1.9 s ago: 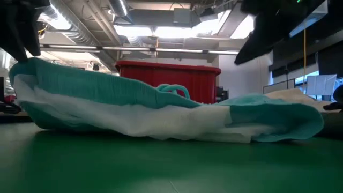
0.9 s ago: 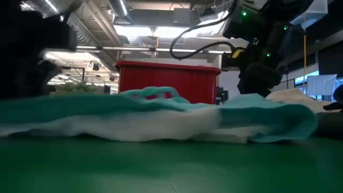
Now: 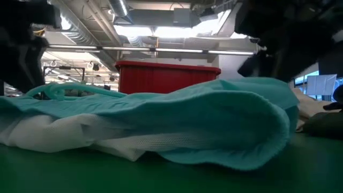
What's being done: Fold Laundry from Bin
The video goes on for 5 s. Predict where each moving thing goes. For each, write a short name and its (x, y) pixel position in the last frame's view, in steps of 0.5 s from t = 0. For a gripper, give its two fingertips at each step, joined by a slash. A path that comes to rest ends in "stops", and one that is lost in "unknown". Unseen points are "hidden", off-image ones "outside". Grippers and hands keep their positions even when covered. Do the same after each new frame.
turquoise shorts: (155, 123) (155, 123) (155, 123) (154, 124) (143, 119) (133, 115) (131, 115) (131, 117) (126, 120) (123, 121) (123, 121)
left gripper: (35, 101)/(45, 99) (73, 56)/(82, 55) (105, 47)/(115, 46) (85, 96)/(96, 93) (44, 119)/(57, 116) (60, 89)/(69, 86) (67, 75)/(74, 71) (41, 106)/(52, 103) (12, 124)/(18, 121) (0, 123)/(0, 121) (0, 123)/(0, 121)
right gripper: (263, 110)/(270, 112) (210, 76)/(214, 77) (213, 88)/(218, 90) (228, 108)/(233, 109) (250, 125)/(256, 126) (248, 117)/(258, 116) (231, 108)/(240, 106) (237, 119)/(244, 119) (266, 129)/(272, 130) (262, 129)/(268, 130) (234, 125)/(241, 127)

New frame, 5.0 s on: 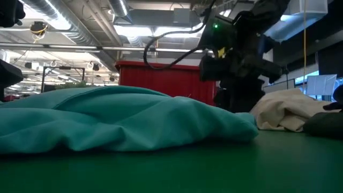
turquoise shorts: (123, 121) (127, 120) (140, 121) (153, 123) (153, 122) (153, 120) (153, 120) (153, 120) (154, 121) (163, 122) (169, 125)
right gripper: (234, 125)/(241, 127) (254, 124)/(260, 125) (293, 117)/(298, 118) (297, 112)/(303, 113) (243, 113)/(248, 114) (232, 112)/(237, 112) (242, 113)/(247, 113) (259, 124)/(265, 125) (267, 124)/(273, 125) (305, 109)/(308, 109) (342, 102)/(342, 103)

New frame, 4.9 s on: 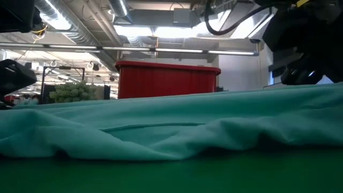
turquoise shorts: (171, 123) (166, 133) (166, 136) (166, 136) (166, 136) (166, 136) (166, 136) (167, 137) (169, 139) (170, 142) (171, 144)
right gripper: (342, 94)/(342, 95) (298, 98)/(301, 99) (262, 111)/(272, 112) (252, 124)/(279, 126) (243, 123)/(294, 126) (233, 122)/(308, 125) (222, 119)/(320, 118) (229, 116)/(313, 109) (240, 103)/(269, 106) (258, 96)/(274, 99) (274, 91)/(279, 94)

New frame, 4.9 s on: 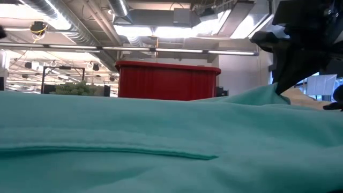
left gripper: outside (2, 93)/(18, 90) (0, 91)/(13, 88) outside outside (51, 87)/(57, 86) (78, 100)/(84, 98) (82, 109)/(89, 107) (82, 115)/(89, 114) (97, 99)/(102, 97) (74, 112)/(81, 110)
right gripper: (273, 90)/(278, 94) (277, 92)/(281, 96) (273, 85)/(285, 88) (254, 66)/(275, 67) (243, 75)/(264, 80) (219, 85)/(234, 89) (187, 99)/(194, 100) (186, 108)/(191, 109) (193, 116)/(197, 117) (199, 108)/(204, 108) (221, 117)/(226, 118)

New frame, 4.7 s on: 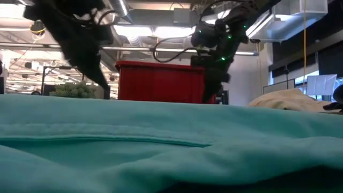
turquoise shorts: (167, 143) (167, 142) (166, 142) (166, 142) (166, 142) (166, 142) (165, 142) (163, 140) (167, 116) (171, 79) (162, 80)
left gripper: (105, 90)/(109, 88) (66, 116)/(74, 115) (71, 100)/(79, 98) (42, 80)/(50, 76) outside outside outside (0, 123)/(0, 121) (0, 123)/(0, 121) outside outside
right gripper: (202, 102)/(206, 103) (227, 118)/(232, 119) (223, 94)/(227, 95) (227, 53)/(230, 55) (289, 63)/(295, 64) (325, 89)/(331, 89) (312, 111)/(318, 112) (304, 130)/(311, 131) (316, 131)/(324, 132) outside outside

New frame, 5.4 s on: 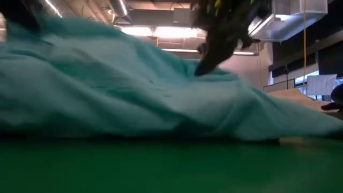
turquoise shorts: (142, 94) (134, 109) (133, 110) (133, 110) (133, 111) (131, 117) (128, 116) (124, 116) (118, 114) (116, 114) (113, 114)
left gripper: (34, 33)/(40, 31) (43, 110)/(49, 108) (59, 101)/(66, 98) (82, 64)/(87, 61) (79, 82)/(84, 79) (36, 115)/(44, 113) (41, 113)/(49, 111) (49, 110)/(56, 108) stops
right gripper: (195, 75)/(199, 76) (203, 110)/(208, 111) (198, 105)/(203, 106) (195, 87)/(198, 88) (199, 90)/(203, 92) (232, 116)/(239, 117) (211, 99)/(216, 102) (223, 119)/(230, 123) (240, 115)/(246, 117) (237, 131)/(244, 133) (225, 128)/(231, 131)

